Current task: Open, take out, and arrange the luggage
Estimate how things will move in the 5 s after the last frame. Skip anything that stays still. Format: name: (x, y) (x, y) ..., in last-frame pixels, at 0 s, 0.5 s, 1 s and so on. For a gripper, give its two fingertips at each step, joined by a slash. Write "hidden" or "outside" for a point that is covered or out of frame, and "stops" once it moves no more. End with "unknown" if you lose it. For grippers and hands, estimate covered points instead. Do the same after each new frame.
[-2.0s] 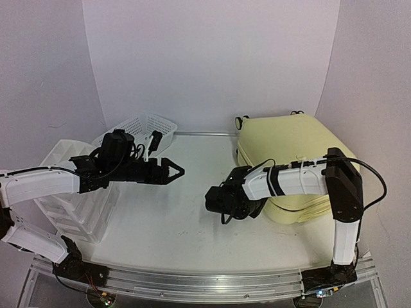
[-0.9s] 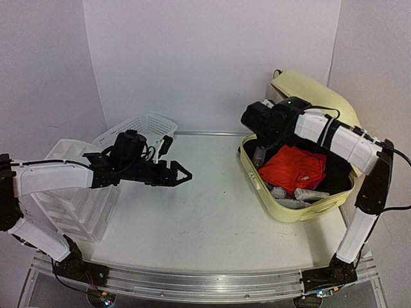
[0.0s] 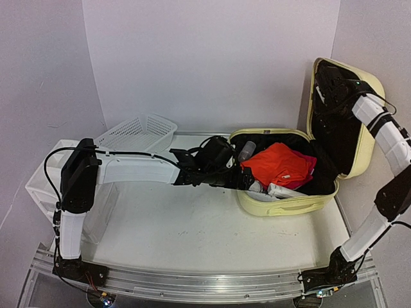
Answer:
white plastic drawer organizer: (75, 191) (75, 191) (75, 191) (75, 191) (75, 191) (75, 191) (76, 191) (78, 193) (94, 200) (116, 197) (133, 190)
robot's left gripper: (229, 179)/(253, 181) (219, 180)/(243, 187) (177, 158)/(200, 164) (147, 137)/(170, 146) (129, 136)/(151, 142) (86, 159)/(105, 163) (85, 175)/(97, 178) (95, 180)/(97, 180) (113, 185)/(115, 185) (141, 183)/(143, 182) (166, 176)/(168, 175)
robot's right gripper: (332, 124)/(353, 109) (318, 139)/(343, 133) (292, 175)/(313, 174) (288, 180)/(308, 180) (290, 180)/(310, 181) (289, 182)/(308, 184) (289, 181)/(308, 183) (290, 182)/(309, 185) (288, 182)/(307, 187) (268, 190)/(288, 193) (201, 197)/(220, 203)

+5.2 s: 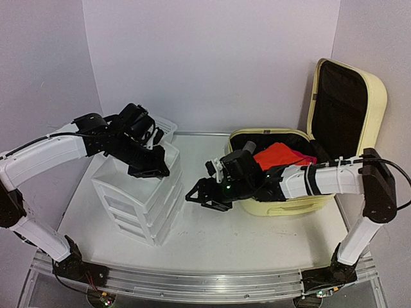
robot's left gripper: (166, 174)/(168, 174) (144, 154)/(165, 155) (83, 145)/(104, 140) (109, 171)/(109, 170) (122, 179)/(122, 178) (125, 183)/(126, 183) (125, 184)/(125, 183) (125, 184)/(125, 183) (122, 186)/(125, 179) (118, 188)/(123, 180) (112, 183)/(118, 175)
robot's right gripper: (187, 197)/(202, 203) (184, 198)/(201, 204) (184, 200)/(204, 205) (190, 203)/(209, 208) (186, 197)/(206, 202) (179, 191)/(202, 199) (175, 186)/(201, 192) (171, 185)/(198, 191) (177, 187)/(206, 189) (187, 187)/(218, 183) (189, 187)/(219, 182)

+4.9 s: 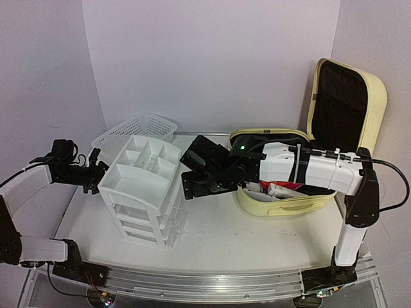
long white printed box: (288, 192) (288, 192) (288, 192) (288, 192) (288, 192) (288, 192) (287, 189) (283, 184) (277, 183) (283, 183) (283, 181)
robot's left gripper: (113, 184)/(119, 176) (111, 182)/(118, 174) (106, 178)/(116, 169) stops
robot's right gripper: (188, 188)/(218, 183) (194, 187)/(224, 179) (215, 170)/(246, 160) (284, 186)/(300, 171) (279, 199)/(289, 186) (275, 198)/(282, 188) (276, 195)/(280, 188) (277, 176)/(282, 171) (275, 172)/(281, 168) (272, 181)/(285, 172) (271, 178)/(281, 172)

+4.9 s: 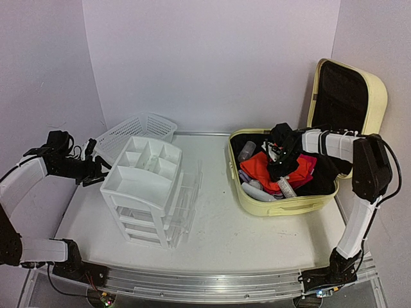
white plastic drawer organizer: (149, 192) (149, 192) (149, 192) (149, 192) (147, 193) (147, 193) (149, 194) (155, 199) (159, 205) (164, 206) (168, 204)
long white printed box: (283, 182) (287, 176) (273, 160) (207, 161) (183, 195) (184, 196) (186, 196) (195, 198) (201, 200) (206, 200) (208, 197)
robot's left gripper: (104, 177)/(114, 171) (104, 178)/(115, 172) (104, 179)/(115, 172) (105, 178)/(115, 172) (104, 175)/(114, 169) (105, 175)/(114, 169) (105, 176)/(115, 170) (105, 177)/(115, 170) (106, 177)/(115, 170) (106, 177)/(115, 170) (98, 164)/(106, 153)
robot's right gripper: (272, 179)/(282, 173) (277, 171)/(284, 168) (270, 145)/(276, 145) (195, 126)/(202, 134) (182, 145)/(190, 154) (199, 151)/(215, 157) (190, 188)/(203, 191) (199, 188)/(204, 190) (206, 190)/(207, 190) (214, 190)/(215, 189) (213, 184)/(214, 184)

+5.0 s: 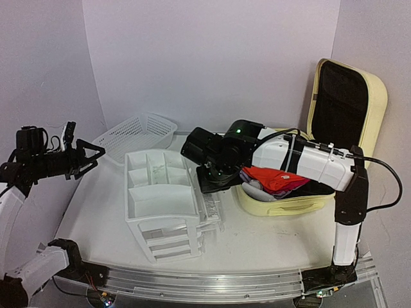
white plastic drawer organizer: (168, 204) (169, 203) (169, 198) stops
long white printed box: (208, 196) (210, 196) (210, 194) (213, 193) (219, 195) stops
robot's left gripper: (97, 162)/(105, 151) (118, 183)/(132, 175) (131, 186)/(144, 185) (132, 182)/(144, 181) (130, 180)/(142, 179) (130, 179)/(140, 177) (125, 179)/(141, 177) (108, 164)/(132, 163) (98, 159)/(122, 153) (95, 162)/(120, 155) (96, 162)/(120, 155)
robot's right gripper: (213, 184)/(215, 184) (214, 184)/(215, 184) (215, 182)/(216, 181) (221, 181)/(223, 181) (227, 183)/(228, 183) (227, 188)/(229, 188) (232, 170)/(261, 169) (263, 174)/(287, 172) (249, 191)/(264, 186) (251, 195)/(261, 186) (254, 196)/(260, 190)

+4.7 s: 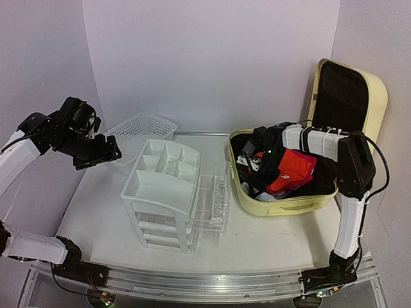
white plastic bottle: (258, 193) (259, 194) (259, 194) (259, 194) (259, 194) (261, 191) (263, 184) (256, 164) (235, 149) (212, 173) (205, 193)
robot's left gripper: (96, 162)/(120, 156) (97, 161)/(121, 153) (99, 161)/(122, 153) (98, 160)/(121, 151) (98, 160)/(122, 152) (99, 162)/(122, 153) (99, 162)/(123, 153) (102, 163)/(125, 153) (100, 165)/(122, 155) (102, 163)/(122, 153) (103, 154)/(120, 147)
robot's right gripper: (253, 197)/(262, 188) (254, 194)/(259, 189) (253, 188)/(261, 182) (250, 197)/(258, 190) (248, 196)/(257, 189) (249, 194)/(256, 189) (252, 178)/(260, 175) (251, 151)/(260, 152) (233, 132)/(241, 140) (209, 158)/(219, 166) (201, 174)/(213, 180)

